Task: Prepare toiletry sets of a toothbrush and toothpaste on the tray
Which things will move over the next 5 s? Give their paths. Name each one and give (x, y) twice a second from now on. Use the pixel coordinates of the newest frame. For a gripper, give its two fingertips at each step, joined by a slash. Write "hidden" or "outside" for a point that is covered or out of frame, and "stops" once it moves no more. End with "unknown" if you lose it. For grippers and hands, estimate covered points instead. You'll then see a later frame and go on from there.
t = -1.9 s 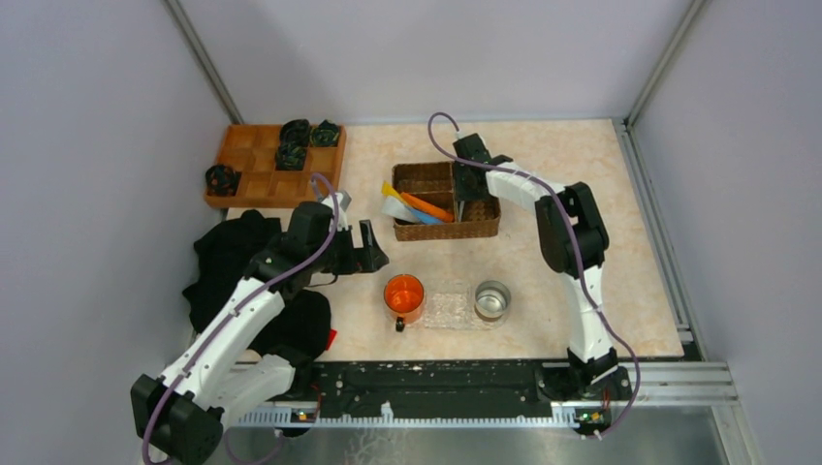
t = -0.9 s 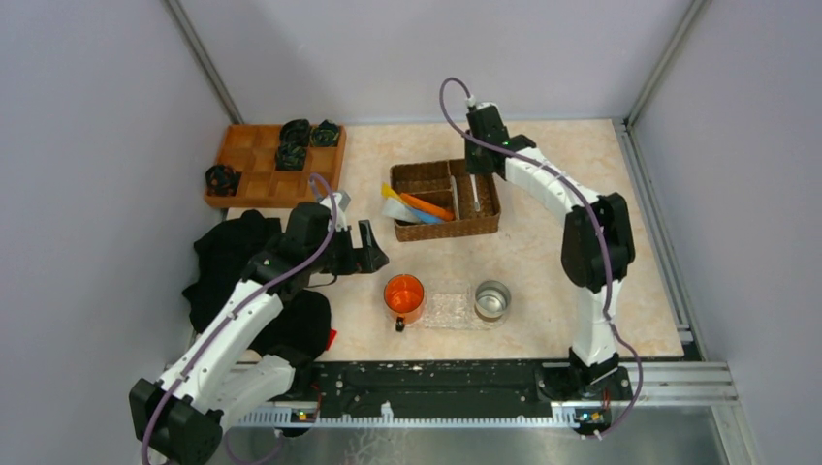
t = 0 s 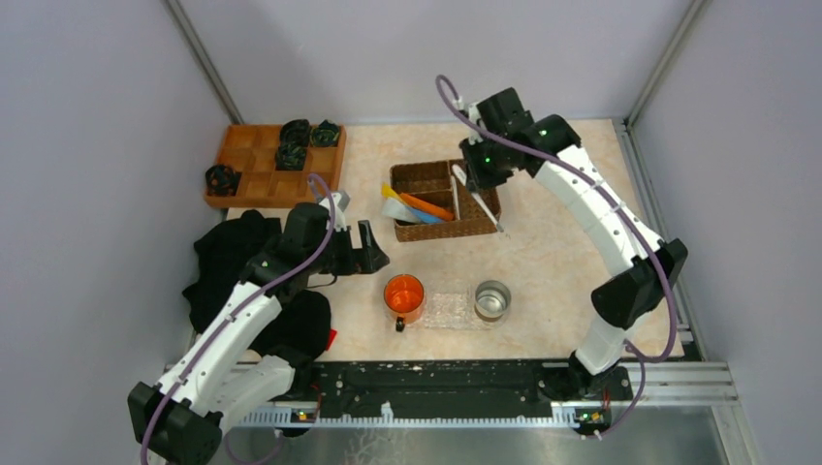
white toothbrush: (479, 200) (451, 280) (439, 302) (428, 305) (423, 307) (421, 306) (414, 307) stops
left gripper: (363, 221)/(388, 261) (358, 221)/(383, 259) (289, 234)/(324, 266) (250, 257)/(299, 281) (233, 266)/(288, 288) (231, 265)/(287, 288) (232, 264)/(287, 286) (249, 254)/(299, 276) (292, 230)/(332, 250) (304, 212)/(340, 238) (316, 195)/(349, 227)
right gripper: (469, 189)/(475, 188) (438, 276)/(445, 272) (428, 300)/(434, 295) (414, 302)/(421, 297) (408, 304)/(415, 299) (409, 303)/(416, 298) (399, 297)/(414, 287) (410, 250)/(430, 240) (455, 191)/(473, 191) (465, 177)/(485, 180) (456, 190)/(473, 191)

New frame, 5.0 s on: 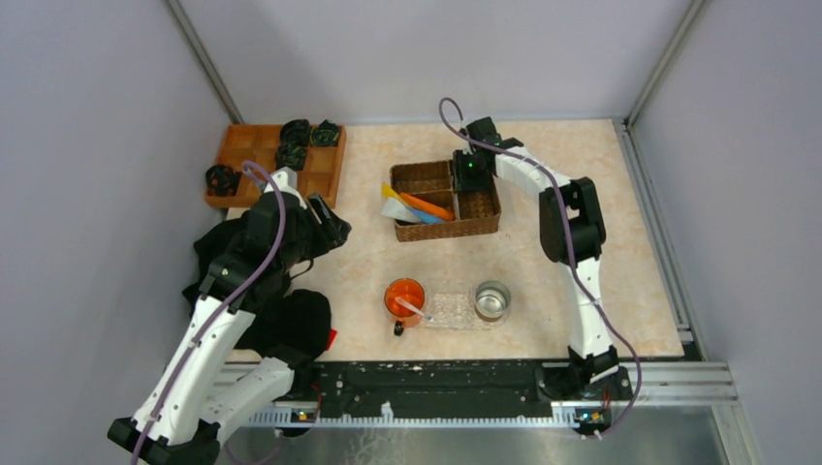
white toothbrush: (455, 198) (460, 197) (466, 196) (479, 210) (491, 227) (502, 260) (515, 311) (512, 328) (504, 324) (501, 317) (502, 314)
left gripper: (316, 195)/(349, 227) (315, 195)/(351, 227) (309, 198)/(347, 228) (313, 204)/(353, 234) (321, 210)/(361, 240) (325, 217)/(366, 247) (320, 228)/(362, 258) stops
right gripper: (456, 190)/(473, 191) (457, 193)/(469, 193) (463, 194)/(471, 194) (473, 205)/(481, 204) (482, 218)/(490, 216) (491, 249)/(499, 245) (503, 298)/(510, 294) (498, 314)/(506, 310) (489, 311)/(497, 307) (484, 305)/(495, 301) (482, 301)/(497, 297)

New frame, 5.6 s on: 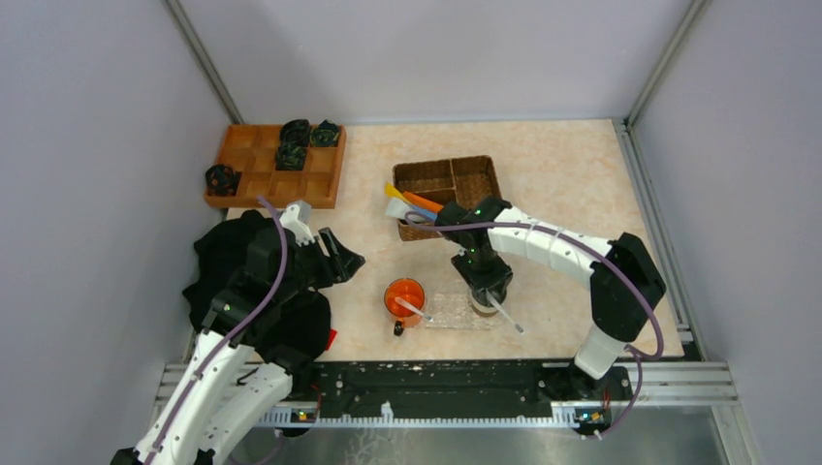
white toothbrush: (414, 308) (414, 308) (414, 308) (413, 309) (410, 310) hidden (397, 310) stops
left gripper: (325, 229)/(363, 261) (326, 225)/(365, 257) (326, 223)/(364, 254) (313, 228)/(351, 256) (288, 232)/(332, 251) (249, 241)/(310, 248) (238, 244)/(299, 247) (238, 244)/(299, 247) (242, 240)/(303, 245) (269, 230)/(320, 244) (307, 227)/(344, 257)
right gripper: (479, 297)/(500, 292) (471, 291)/(491, 283) (458, 292)/(477, 283) (429, 318)/(444, 313) (414, 326)/(427, 319) (398, 329)/(409, 323) (387, 324)/(398, 318) (385, 321)/(399, 313) (428, 243)/(446, 236) (415, 223)/(433, 227) (402, 209)/(420, 206)

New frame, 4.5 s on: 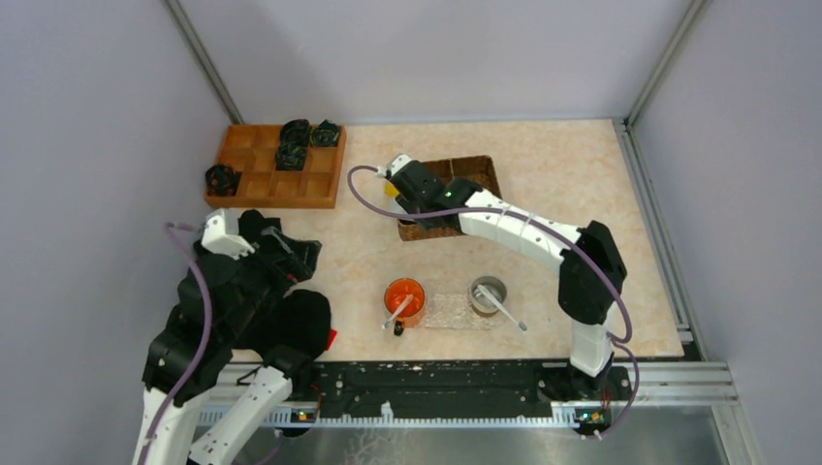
blue toothpaste tube: hidden (426, 215) (426, 215) (432, 212) (441, 208) (458, 202) (449, 264) (445, 271) (449, 276) (454, 279) (457, 288)
left gripper: (268, 230)/(320, 244) (307, 227)/(344, 257) (308, 227)/(345, 256) (308, 228)/(344, 256) (307, 229)/(345, 257) (310, 229)/(347, 256) (315, 231)/(351, 260) stops
right gripper: (415, 224)/(433, 227) (402, 209)/(420, 206) (406, 217)/(421, 212) (416, 213)/(426, 207) (430, 201)/(439, 196) (461, 191)/(466, 185) (452, 252)/(457, 245) (446, 260)/(451, 253) (449, 265)/(454, 258) (453, 268)/(458, 262) (453, 275)/(460, 270)

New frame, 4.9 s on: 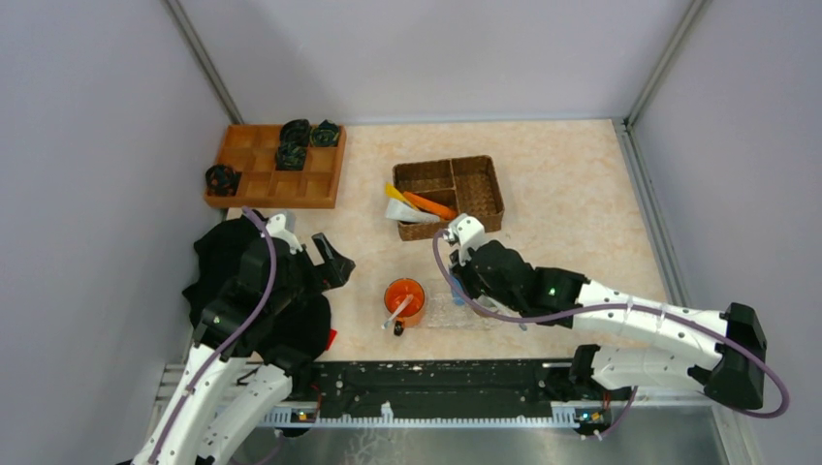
left gripper: (317, 235)/(353, 263) (317, 235)/(353, 263) (317, 235)/(353, 263) (318, 234)/(354, 262) (337, 218)/(368, 249) (373, 202)/(393, 232) (383, 185)/(394, 214) (383, 187)/(392, 206) (387, 193)/(398, 219) (389, 194)/(404, 224) (389, 187)/(408, 217)
right gripper: (453, 275)/(460, 270) (452, 275)/(459, 269) (452, 275)/(459, 267) (455, 276)/(457, 260) (467, 269)/(450, 241) (484, 283)/(469, 259) (503, 295)/(486, 270) (505, 301)/(488, 276) stops

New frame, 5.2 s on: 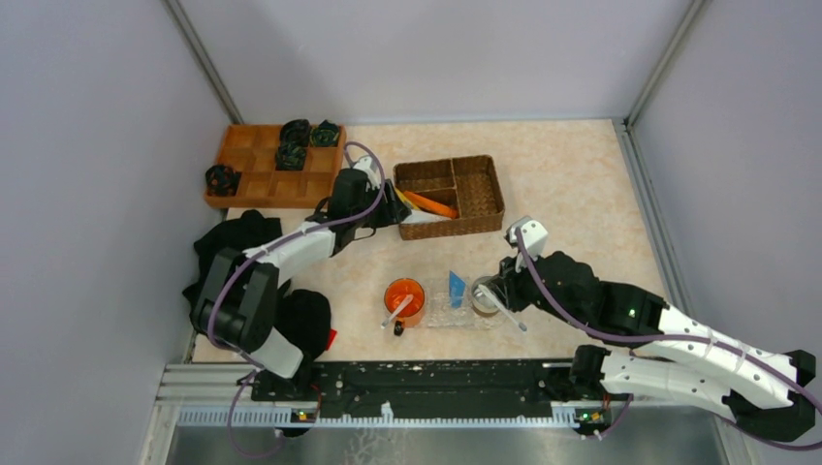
white toothpaste tube: (423, 216) (425, 215) (428, 211) (431, 209) (433, 208) (424, 216) (415, 225) (423, 256) (436, 275) (440, 280) (439, 284)
left gripper: (389, 182)/(410, 213) (389, 184)/(410, 213) (391, 178)/(415, 209) (399, 178)/(420, 205) (413, 190)/(426, 204) (411, 195)/(415, 211) (409, 201)/(404, 217) (426, 239)/(415, 254) (439, 263)/(427, 279) stops

